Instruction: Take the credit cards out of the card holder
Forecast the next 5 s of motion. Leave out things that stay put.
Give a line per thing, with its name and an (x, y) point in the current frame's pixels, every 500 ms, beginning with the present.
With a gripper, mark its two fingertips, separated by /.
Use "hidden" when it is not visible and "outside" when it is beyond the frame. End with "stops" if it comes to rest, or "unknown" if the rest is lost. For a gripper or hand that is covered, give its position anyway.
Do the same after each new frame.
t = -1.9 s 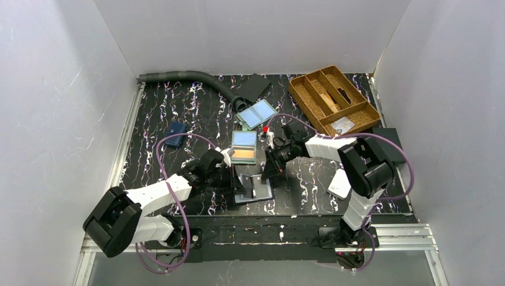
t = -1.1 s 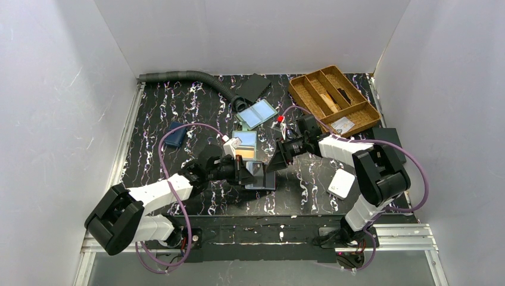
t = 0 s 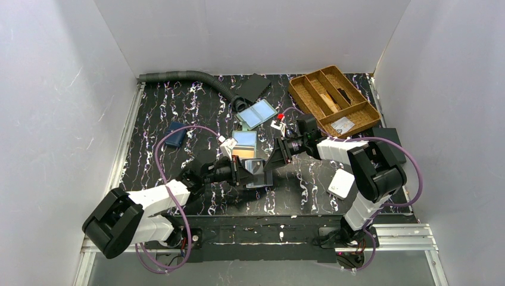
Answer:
black card holder with clear sleeves: (257, 173) (258, 173) (254, 178) (248, 181) stops
black credit card: (264, 174) (265, 173) (262, 176) (266, 176) (285, 151) (315, 107) (339, 80) (352, 80) (351, 85) (350, 91) (347, 93)
left gripper: (256, 178)/(256, 181) (257, 179)/(256, 181) (252, 179)/(251, 182) (244, 183)/(243, 185) (240, 177)/(240, 179) (235, 173)/(230, 179) (230, 173)/(220, 185) stops
right gripper: (266, 166)/(268, 168) (266, 167)/(268, 169) (266, 170)/(268, 172) (271, 171)/(273, 174) (290, 146)/(293, 148) (318, 103)/(320, 105) (339, 77)/(342, 80) (350, 75)/(353, 78) (349, 79)/(352, 82) (348, 83)/(351, 85) (347, 86)/(350, 88)

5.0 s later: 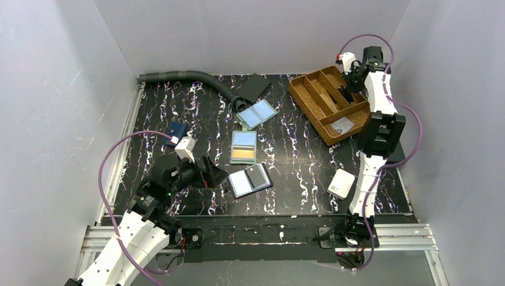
left gripper: (229, 173)/(218, 186) (229, 173)/(218, 185) (229, 173)/(218, 185) (233, 173)/(224, 183) (241, 173)/(232, 181) (248, 172)/(240, 179) (254, 170)/(247, 175) (255, 167)/(249, 172) (254, 167)/(249, 172) (253, 172)/(248, 177) (253, 172)/(247, 178)
right gripper: (346, 86)/(350, 88) (346, 87)/(351, 91) (346, 88)/(352, 93) (333, 102)/(338, 107) (311, 125)/(315, 129) (288, 148)/(292, 151) (277, 160)/(282, 162) (273, 152)/(278, 155) (266, 159)/(270, 162) (263, 166)/(267, 168) (261, 169)/(265, 171)

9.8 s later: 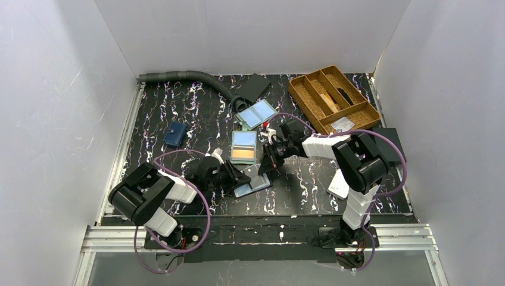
black credit card: (256, 175) (254, 177) (250, 178) (244, 178) (239, 178) (242, 174) (250, 167) (259, 161) (284, 142) (318, 106) (350, 95)
left gripper: (252, 179)/(249, 182) (249, 180)/(247, 183) (245, 181)/(243, 183) (240, 181)/(238, 183) (235, 180)/(233, 182) (238, 176)/(236, 178) (246, 170)/(244, 172) (254, 163)/(253, 166) (248, 163)/(240, 172) (241, 169)/(228, 179) (240, 171)/(227, 180)
right gripper: (258, 173)/(262, 175) (257, 174)/(261, 175) (256, 173)/(260, 175) (256, 173)/(260, 175) (259, 173)/(263, 175) (261, 170)/(264, 172) (261, 165)/(264, 168) (262, 160)/(264, 163) (287, 141)/(289, 144) (319, 105)/(322, 109) (348, 94)/(351, 97)

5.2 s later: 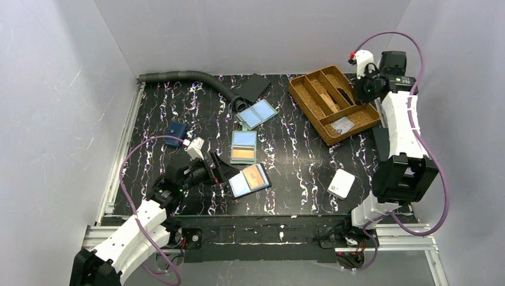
black credit card: (359, 95) (363, 91) (357, 87) (354, 89) (352, 90) (347, 94) stops
left gripper: (240, 171)/(226, 180) (238, 170)/(224, 180) (237, 169)/(223, 179) (236, 169)/(223, 178) (237, 167)/(223, 176) (238, 166)/(225, 175) (238, 166)/(225, 175) (240, 166)/(226, 175) (240, 170)/(227, 178) (244, 178)/(230, 186) (250, 186)/(236, 192)
right gripper: (357, 94)/(361, 96) (361, 90)/(364, 92) (355, 85)/(358, 87) (352, 85)/(356, 88) (350, 85)/(353, 87) (346, 90)/(351, 94) (348, 83)/(353, 90) (343, 96)/(349, 101) (334, 113)/(342, 119) (322, 133)/(332, 139) (315, 145)/(325, 150)

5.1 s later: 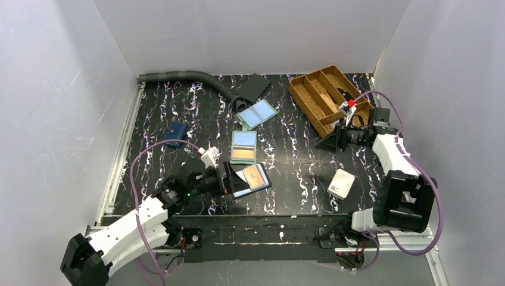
left gripper: (250, 186)/(236, 192) (252, 184)/(238, 190) (253, 182)/(239, 190) (254, 182)/(241, 189) (254, 181)/(243, 186) (252, 180)/(244, 185) (251, 181)/(245, 185) stops
right gripper: (314, 146)/(325, 151) (311, 148)/(322, 152) (310, 149)/(321, 154) (303, 153)/(312, 157) (284, 161)/(292, 164) (266, 166)/(271, 168) (261, 170)/(265, 171) (259, 173)/(263, 174) (258, 175)/(262, 176) stops

